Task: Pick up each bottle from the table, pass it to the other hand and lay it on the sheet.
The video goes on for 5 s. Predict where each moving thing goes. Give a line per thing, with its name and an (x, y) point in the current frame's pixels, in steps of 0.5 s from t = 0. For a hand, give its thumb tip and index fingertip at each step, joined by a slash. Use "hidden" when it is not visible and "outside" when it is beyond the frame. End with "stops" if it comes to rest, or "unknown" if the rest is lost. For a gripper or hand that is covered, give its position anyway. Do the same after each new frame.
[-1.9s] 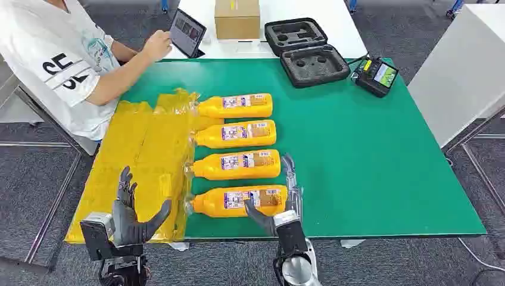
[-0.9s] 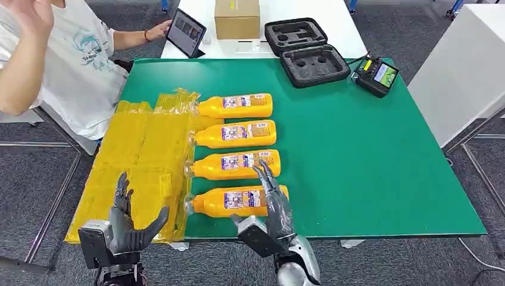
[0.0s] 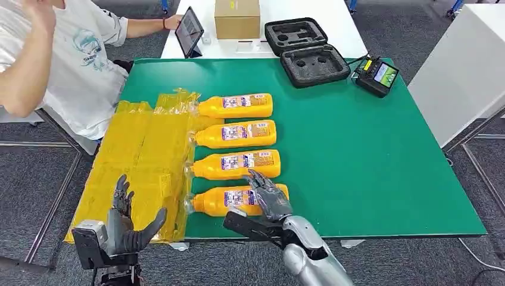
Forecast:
orange detergent bottle: (239, 201) (239, 198) (238, 196) (237, 195) (222, 186) (258, 153) (244, 159) (205, 175) (175, 188) (174, 205) (175, 203)
left robot hand: (163, 210)/(124, 176) (161, 208)/(120, 175) (161, 207)/(121, 175) (161, 207)/(123, 175) (162, 206)/(124, 174) (163, 207)/(126, 176) (199, 216)/(178, 171) (211, 216)/(193, 170) (200, 208)/(185, 161) (170, 195)/(151, 148) (170, 192)/(163, 169)
right robot hand: (236, 213)/(245, 175) (236, 209)/(243, 171) (237, 209)/(243, 174) (239, 209)/(242, 178) (235, 206)/(235, 173) (258, 181)/(276, 150) (245, 186)/(261, 154) (215, 205)/(223, 169) (195, 224)/(192, 178) (184, 232)/(186, 195) (185, 229)/(187, 192)
human hand on the left: (54, 4)/(43, 0) outside outside outside (98, 147)/(95, 158) stops

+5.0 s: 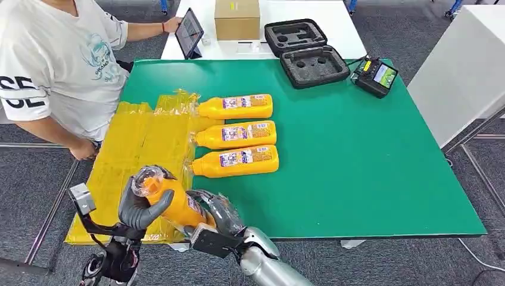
orange detergent bottle: (175, 203) (173, 206) (160, 199) (139, 170) (118, 141) (108, 130) (107, 143) (103, 159) (112, 164) (124, 172) (128, 181)
left robot hand: (170, 192)/(163, 169) (168, 196)/(164, 175) (151, 187)/(148, 170) (126, 154)/(120, 140) (102, 121)/(93, 110) (133, 115)/(117, 97) (139, 137)/(134, 117) (145, 162)/(142, 142) (156, 172)/(154, 152) (166, 191)/(172, 164) (168, 207)/(188, 164)
right robot hand: (185, 229)/(187, 192) (178, 231)/(186, 173) (187, 223)/(192, 160) (207, 216)/(202, 150) (228, 210)/(212, 140) (231, 207)/(215, 136) (228, 212)/(206, 141) (226, 213)/(200, 140) (226, 213)/(202, 140) (227, 210)/(204, 140) (228, 207)/(206, 142)
human hand on the left: (96, 146)/(94, 156) (98, 147)/(96, 157) (99, 147)/(96, 157) outside outside outside (92, 148)/(87, 157) (98, 144)/(93, 154) (98, 146)/(94, 156) (98, 149)/(93, 160) (113, 147)/(112, 156)

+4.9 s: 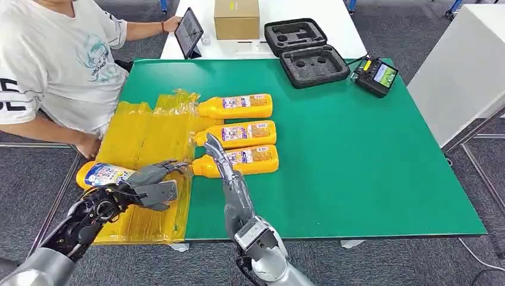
orange detergent bottle: (128, 179) (128, 188) (129, 196) (129, 198) (129, 198) (129, 198) (129, 198) (129, 198) (125, 183) (125, 145) (144, 103)
orange detergent bottle: (234, 162) (234, 162) (238, 168) (246, 197) (245, 201) (245, 201) (245, 201) (245, 201) (244, 193) (243, 188) (233, 197)
left robot hand: (166, 207)/(187, 164) (175, 207)/(191, 166) (180, 201)/(192, 167) (167, 168)/(161, 135) (111, 136)/(45, 110) (64, 138)/(0, 158) (52, 158)/(0, 190) (53, 173)/(0, 205) (58, 173)/(0, 201) (63, 173)/(0, 194) (69, 174)/(0, 186)
right robot hand: (228, 207)/(206, 141) (227, 206)/(206, 142) (226, 206)/(207, 144) (225, 206)/(206, 147) (219, 206)/(205, 148) (221, 213)/(218, 159) (237, 216)/(239, 169) (254, 216)/(255, 175) (258, 210)/(259, 173) (264, 206)/(262, 175) (261, 217)/(252, 182)
human hand on the left: (100, 143)/(95, 156) (165, 161)/(178, 160) (217, 181)/(246, 169) (224, 198)/(257, 187) (174, 106)/(190, 106) (114, 105)/(116, 113) (128, 120)/(133, 127) (159, 62)/(165, 70) (117, 127)/(129, 116) (88, 154)/(104, 135) (116, 93)/(125, 99)

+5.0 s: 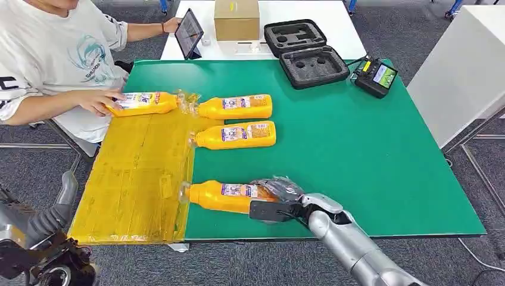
orange detergent bottle: (233, 197) (252, 151) (246, 137) (208, 164) (195, 175) (192, 183) (189, 183) (185, 179) (177, 175) (168, 172) (151, 165)
left robot hand: (69, 174)/(0, 186) (102, 183)/(48, 172) (151, 196)/(117, 163) (198, 206)/(179, 164) (202, 209)/(185, 168) (204, 210)/(190, 170) (207, 207)/(195, 168) (209, 201)/(199, 162) (202, 189)/(194, 156) (194, 183)/(184, 152) (179, 175)/(162, 147)
right robot hand: (261, 217)/(252, 182) (258, 190)/(272, 153) (243, 186)/(267, 146) (215, 211)/(232, 168) (206, 221)/(218, 177) (210, 223)/(216, 180) (212, 222)/(215, 178) (209, 220)/(212, 175) (203, 216)/(205, 170) (199, 216)/(203, 168) (193, 223)/(209, 162)
human hand on the left: (116, 93)/(125, 99) (117, 79)/(121, 85) (119, 73)/(122, 79) (121, 81)/(125, 86) (114, 101)/(117, 107) outside outside outside outside outside outside
human hand on the right: (180, 19)/(181, 25) (180, 18)/(181, 25) (180, 18)/(181, 24) (180, 18)/(181, 24) (167, 41)/(170, 47) (153, 56)/(158, 61) (150, 55)/(154, 61) (146, 53)/(151, 60) (133, 44)/(138, 54) (144, 50)/(151, 53) (153, 55)/(160, 54)

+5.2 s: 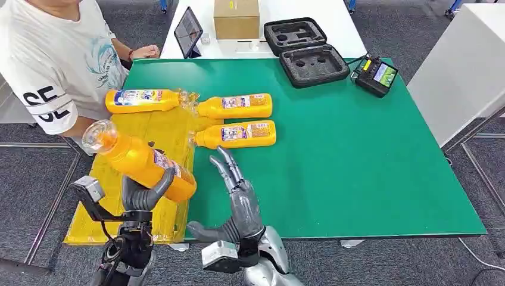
orange detergent bottle: (142, 162) (147, 153) (151, 153) (152, 167) (156, 170) (160, 173) (158, 174) (157, 174) (148, 167) (135, 148) (142, 129)
orange detergent bottle: (234, 134) (234, 134) (234, 134) (234, 134) (234, 134) (235, 136) (271, 170) (268, 205) (255, 210) stops
orange detergent bottle: (233, 106) (233, 106) (233, 106) (233, 106) (233, 106) (234, 108) (261, 131) (264, 151) (254, 161) (249, 167) (249, 167)
left robot hand: (171, 171)/(151, 144) (162, 167)/(153, 134) (158, 169)/(157, 136) (162, 182)/(163, 153) (169, 183)/(170, 155) (178, 187)/(182, 148) (149, 156)/(134, 123) (97, 123)/(36, 118) (60, 136)/(0, 164) (56, 154)/(0, 184) (49, 164)/(0, 199)
right robot hand: (190, 226)/(211, 158) (187, 231)/(209, 151) (178, 234)/(196, 151) (158, 234)/(168, 164) (159, 235)/(159, 165) (161, 237)/(163, 168) (164, 239)/(166, 173) (174, 233)/(180, 170) (202, 225)/(209, 169) (229, 224)/(233, 177) (240, 226)/(241, 184)
human hand on the left: outside outside outside outside (102, 61)/(105, 68) (221, 143)/(245, 131) (255, 178)/(287, 165) (249, 200)/(277, 190) (185, 175)/(205, 167) (115, 150)/(134, 141) (123, 119)/(138, 123)
human hand on the right: (151, 54)/(159, 55) (146, 55)/(147, 59) (142, 56)/(140, 62) (144, 55)/(140, 62) (155, 31)/(161, 30) (215, 96)/(241, 96) (238, 122)/(263, 120) (235, 143)/(259, 144) (220, 151)/(245, 154) (198, 136)/(217, 139) (152, 78)/(161, 84)

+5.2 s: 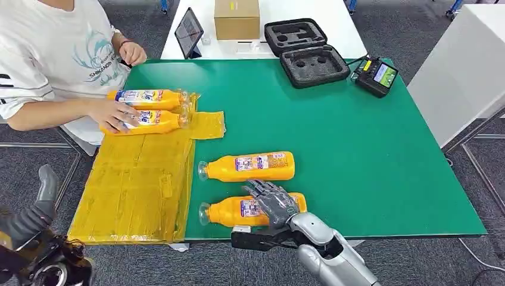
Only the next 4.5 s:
orange detergent bottle: (255, 209) (255, 208) (255, 208) (238, 200) (219, 184) (236, 171) (252, 158) (231, 171) (210, 185) (197, 193)
left robot hand: (46, 167)/(0, 205) (44, 171)/(0, 208) (47, 172)/(0, 208) (72, 173)/(17, 186) (117, 179)/(63, 158) (151, 190)/(113, 158) (185, 201)/(164, 159) (191, 204)/(175, 160) (197, 206)/(185, 161) (201, 207)/(192, 162)
right robot hand: (245, 227)/(244, 187) (249, 226)/(248, 190) (253, 225)/(252, 192) (242, 220)/(242, 183) (226, 211)/(233, 168) (233, 198)/(253, 162) (240, 185)/(272, 156) (228, 199)/(247, 165) (217, 213)/(222, 174) (210, 221)/(208, 179)
human hand on the left: (126, 107)/(140, 115) (128, 104)/(141, 113) (124, 82)/(134, 90) (122, 52)/(128, 59) (130, 50)/(137, 56) (131, 44)/(138, 51) (133, 38)/(140, 47) (130, 36)/(137, 44) (128, 34)/(135, 42) (126, 32)/(133, 40)
human hand on the right: (133, 55)/(139, 62) (132, 54)/(140, 57) (141, 53)/(148, 55) (154, 55)/(160, 58) outside outside outside outside outside outside

